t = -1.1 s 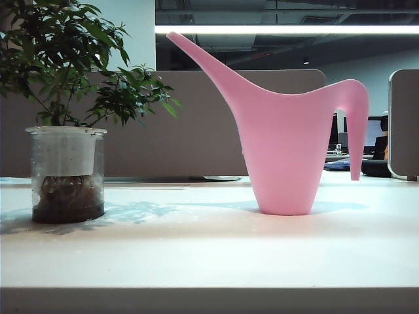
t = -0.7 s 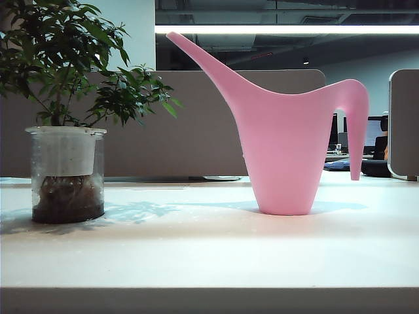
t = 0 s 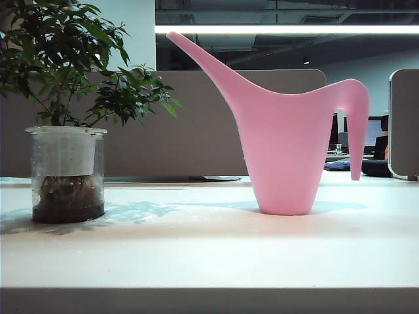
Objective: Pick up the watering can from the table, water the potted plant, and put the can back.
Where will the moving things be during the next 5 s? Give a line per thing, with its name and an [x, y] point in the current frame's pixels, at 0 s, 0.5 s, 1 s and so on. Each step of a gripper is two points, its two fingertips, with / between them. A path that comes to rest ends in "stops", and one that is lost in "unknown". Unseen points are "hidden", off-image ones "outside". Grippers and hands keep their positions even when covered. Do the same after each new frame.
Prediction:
pink watering can: [283, 128] [283, 128] [283, 128] [283, 128] [283, 128] [286, 128] [283, 115] [261, 43] [250, 31] [237, 19] [239, 24]
robot's right gripper: outside outside [372, 105]/[412, 109] [350, 127]/[387, 129] [342, 129]/[376, 132] [349, 120]/[367, 121] [352, 110]/[370, 110] [310, 11]/[325, 4] outside outside outside

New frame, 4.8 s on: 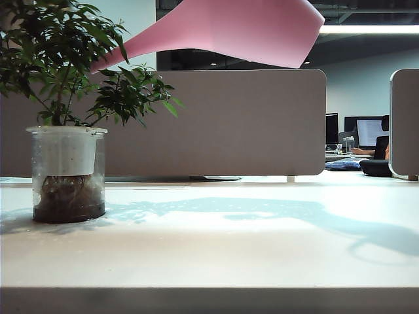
pink watering can: [232, 18] [246, 31] [267, 37] [279, 70] [278, 102] [276, 118] [277, 125] stops
robot's left gripper: outside outside outside outside outside outside outside outside outside [12, 9]/[12, 9] outside
robot's right gripper: outside outside outside [343, 62]/[359, 62] [338, 120]/[353, 121] [335, 120]/[352, 119] [336, 131]/[364, 128] [345, 134]/[372, 131] [389, 47]/[397, 48] outside outside

